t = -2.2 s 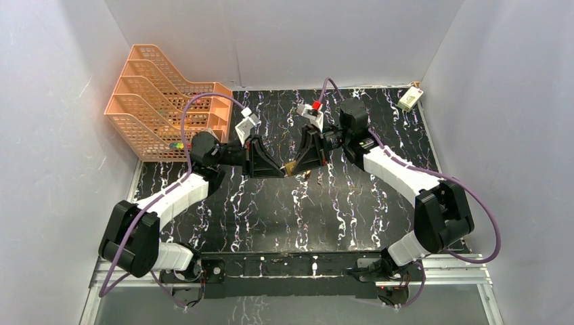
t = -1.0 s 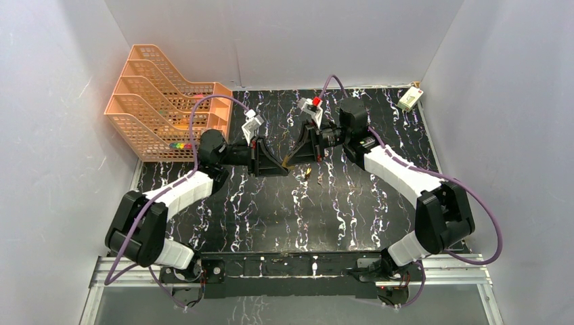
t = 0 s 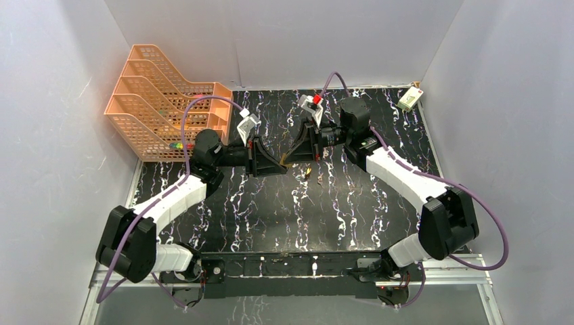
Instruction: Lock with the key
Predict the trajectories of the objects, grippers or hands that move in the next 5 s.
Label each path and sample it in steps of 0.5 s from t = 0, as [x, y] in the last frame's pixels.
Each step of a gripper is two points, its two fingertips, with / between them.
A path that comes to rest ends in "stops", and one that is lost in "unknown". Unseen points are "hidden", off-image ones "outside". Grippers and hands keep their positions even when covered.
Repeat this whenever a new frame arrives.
large brass padlock: [283, 162] [281, 159] [281, 159] [278, 157] [273, 142] [274, 145] stops
robot's left gripper: [288, 169]/[288, 170] [285, 166]/[285, 167] [283, 164]/[283, 165] [278, 162]/[278, 163] [269, 145]/[270, 146] [271, 148]/[271, 149] stops
robot's right gripper: [281, 160]/[281, 160] [279, 158]/[279, 157] [280, 159]/[280, 158] [278, 159]/[279, 158] [290, 157]/[294, 143] [293, 151]/[294, 135] [289, 143]/[289, 132] [287, 138]/[286, 130] [282, 137]/[282, 133] stops

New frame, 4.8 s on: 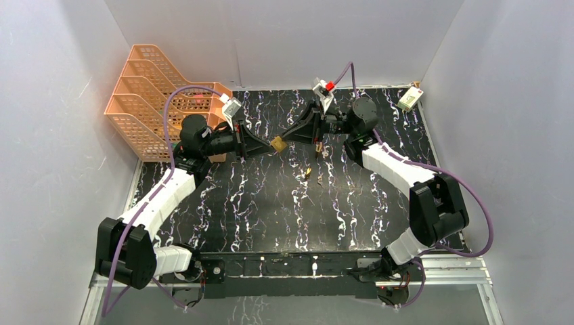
large brass padlock: [277, 145] [278, 146] [279, 140] [278, 132] [278, 132] [278, 132] [278, 133] [277, 136] [275, 154] [273, 179] [277, 190]
small silver key on ring: [284, 137] [284, 138] [285, 131] [286, 123] [286, 123] [286, 123] [289, 121] [307, 115] [312, 142] [304, 185] [306, 191]
robot's left gripper: [274, 147]/[274, 148] [273, 147]/[274, 148] [270, 138]/[273, 144] [271, 142]/[272, 146] [272, 140]/[273, 143] [272, 139]/[273, 141] [272, 139]/[272, 140] [271, 144]/[271, 144] [268, 151]/[270, 151] [266, 186]/[268, 187] [273, 196]/[275, 197]
robot's right gripper: [282, 137]/[281, 134] [281, 134]/[281, 134] [283, 128]/[283, 128] [285, 118]/[285, 118] [284, 118]/[284, 118] [284, 119]/[284, 119] [285, 118]/[285, 118] [319, 102]/[319, 102] [305, 142]/[305, 142] [307, 184]/[307, 184] [306, 188]/[306, 188]

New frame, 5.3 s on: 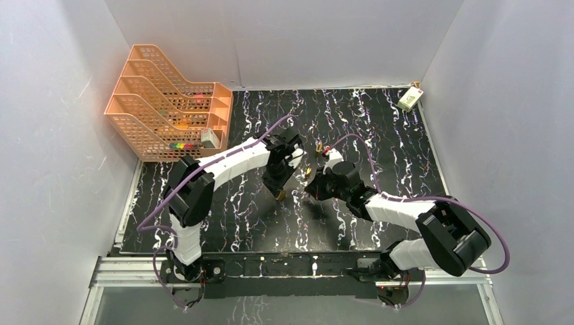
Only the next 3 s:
small silver key on ring: [304, 192] [299, 200] stops
robot's left gripper: [276, 195]/[277, 196] [281, 193]/[282, 194] [281, 192]/[283, 194] [282, 189]/[287, 192] [281, 166]/[291, 171] [226, 135]/[254, 140] [209, 140]/[239, 143]
robot's right gripper: [305, 188]/[305, 188] [299, 196]/[299, 196] [297, 197]/[297, 197] [296, 198]/[298, 198] [292, 191]/[308, 186] [308, 156]/[331, 150] [330, 147]/[355, 149]

